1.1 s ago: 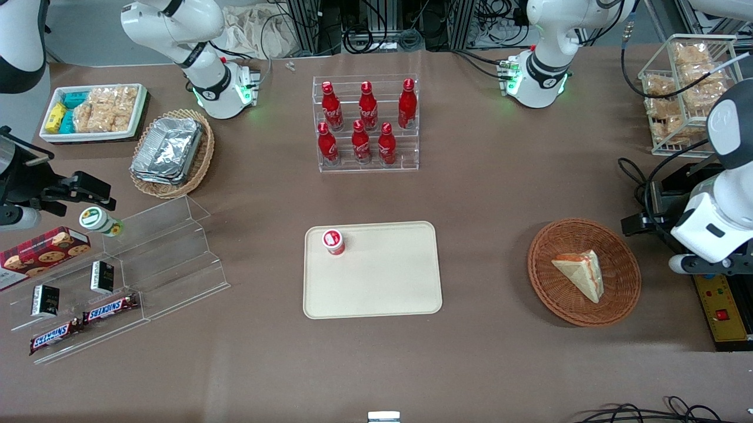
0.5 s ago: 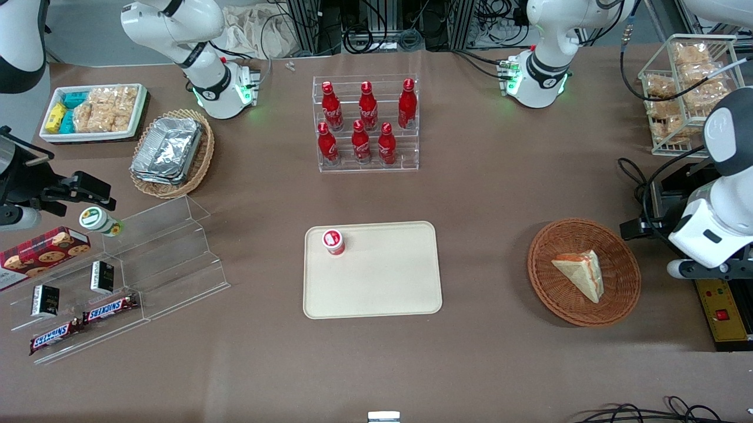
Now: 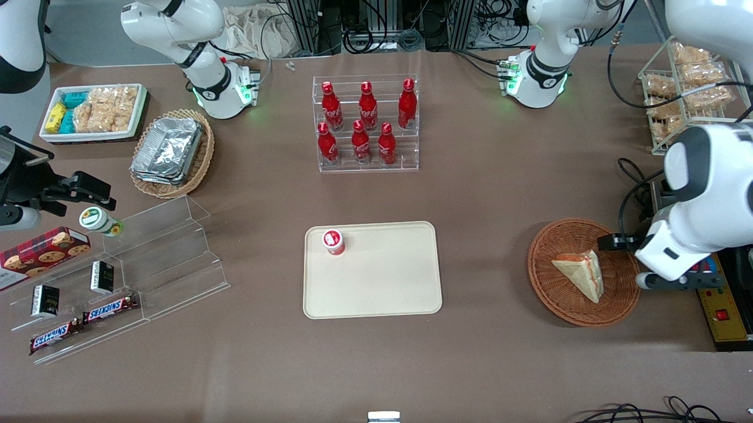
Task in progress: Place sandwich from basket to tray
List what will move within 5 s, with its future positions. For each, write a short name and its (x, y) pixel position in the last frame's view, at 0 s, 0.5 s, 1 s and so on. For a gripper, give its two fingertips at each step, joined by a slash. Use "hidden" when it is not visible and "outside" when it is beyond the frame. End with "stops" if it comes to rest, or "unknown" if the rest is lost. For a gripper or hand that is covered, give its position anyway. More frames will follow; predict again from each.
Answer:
triangular sandwich: (581, 273) (581, 273) (581, 273) (581, 273) (581, 273) (581, 273) (583, 269) (596, 251) (580, 233) (527, 234) (465, 242)
gripper: (602, 250)/(643, 248) (584, 255)/(620, 249) (585, 268)/(616, 256) (585, 275)/(611, 257) (583, 276)/(607, 257) (575, 280)/(594, 262) (579, 275)/(586, 268) (600, 249)/(604, 245) (589, 229)/(595, 226) (531, 214)/(538, 213) (457, 223)/(463, 223)

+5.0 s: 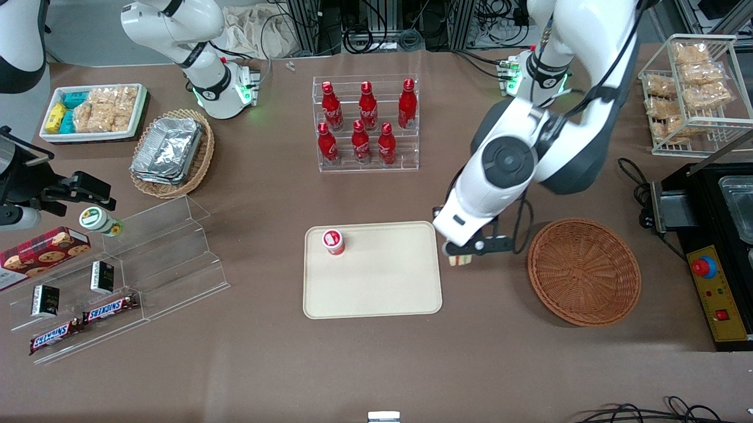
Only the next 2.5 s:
triangular sandwich: (459, 243) hidden hidden (418, 256) stops
gripper: (453, 226)/(459, 226) (423, 247)/(428, 246) (417, 249)/(425, 249) (429, 242)/(458, 239) (485, 231)/(523, 232) (567, 229)/(610, 235)

